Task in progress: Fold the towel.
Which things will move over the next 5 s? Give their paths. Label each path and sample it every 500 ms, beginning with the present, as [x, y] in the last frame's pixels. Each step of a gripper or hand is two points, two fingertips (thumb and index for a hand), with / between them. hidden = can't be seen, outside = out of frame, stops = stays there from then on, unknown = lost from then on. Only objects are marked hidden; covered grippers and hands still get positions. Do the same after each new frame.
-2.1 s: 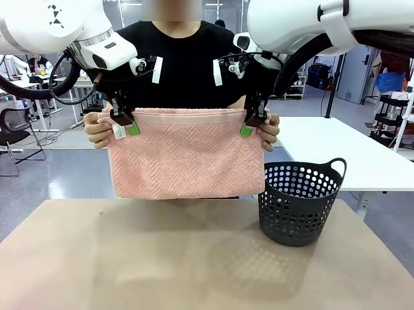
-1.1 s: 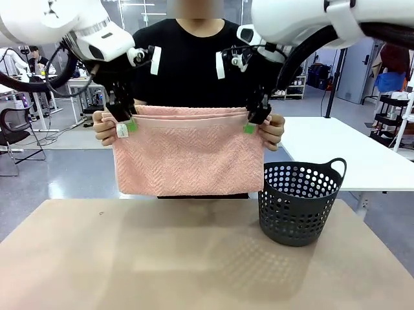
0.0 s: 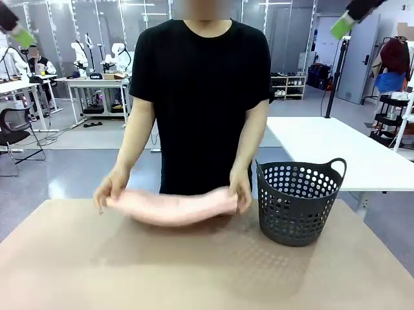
pink towel: [172, 207] [178, 223] [184, 225] [193, 224] [203, 224] [197, 244] [195, 248] stops
black perforated basket: [298, 202] [298, 202] [298, 202] [298, 202] [298, 202] [298, 202] [298, 202] [298, 202] [293, 195] [313, 152] [322, 129]
hand on the left: [115, 198]/[101, 211] [142, 213]/[121, 216] [157, 194]/[142, 199] [165, 191]/[155, 196] [173, 189]/[168, 194] [154, 194]/[151, 198] [147, 199]/[141, 205] [163, 199]/[157, 207] [177, 199]/[171, 207] [233, 195]/[227, 201] [262, 188]/[255, 193]
hand on the right: [231, 194]/[241, 212] [224, 209]/[238, 215] [224, 215]/[234, 218] [222, 213]/[234, 217] [219, 211]/[233, 216] [214, 229]/[229, 236] [223, 206]/[228, 219] [269, 166]/[265, 183] [280, 159]/[285, 167] [295, 130]/[292, 138] [304, 113]/[296, 122]
robot's left gripper: [29, 44]/[8, 27] outside outside outside outside outside outside outside outside outside [11, 58]/outside
robot's right gripper: [354, 22]/[333, 36] [390, 17]/[362, 31] stops

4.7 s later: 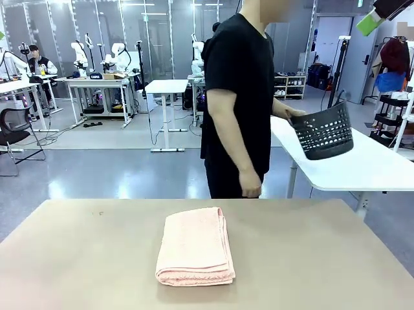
black perforated basket: [323, 131] [321, 128] [318, 124] stops
hand on the left: [260, 193]/[254, 198] [263, 184]/[256, 189] [267, 175]/[258, 179] [268, 166]/[260, 170] [275, 164]/[266, 168] [281, 168]/[271, 172] [284, 171]/[274, 175] [281, 181]/[276, 187] [280, 179]/[278, 187] [273, 166]/[271, 173] [264, 157]/[262, 164]
hand on the right: [304, 114]/[294, 123] [304, 112]/[297, 120] [303, 109]/[299, 117] [304, 107]/[301, 115] [282, 124]/[277, 132] outside outside outside outside outside outside
robot's left gripper: outside [37, 93]/[16, 83] [91, 169]/[72, 164] [127, 202]/[106, 203] [143, 217]/[123, 222] [148, 231]/[129, 239] [165, 239]/[147, 249] [177, 242]/[161, 255] [180, 248]/[177, 250] [180, 246]/[179, 248] [177, 242]/[175, 245]

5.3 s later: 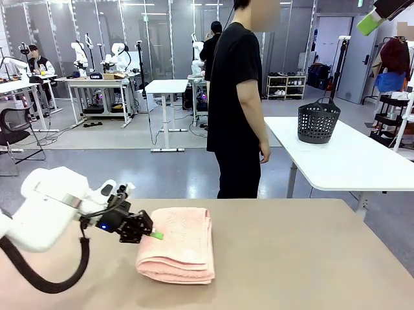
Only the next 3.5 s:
pink towel: [177, 245] [114, 244] [75, 242] [50, 242] [45, 245] stops
hand on the left: [262, 156]/[260, 163] [262, 158]/[259, 165] [266, 164]/[260, 169] [270, 169]/[262, 172] [275, 170]/[265, 174] [279, 171]/[270, 174] stops
robot's left gripper: [162, 239]/[159, 241] [99, 232]/[97, 235] [52, 221]/[50, 223] [33, 228]/[23, 236] [25, 225]/[12, 232] [15, 219]/outside stops

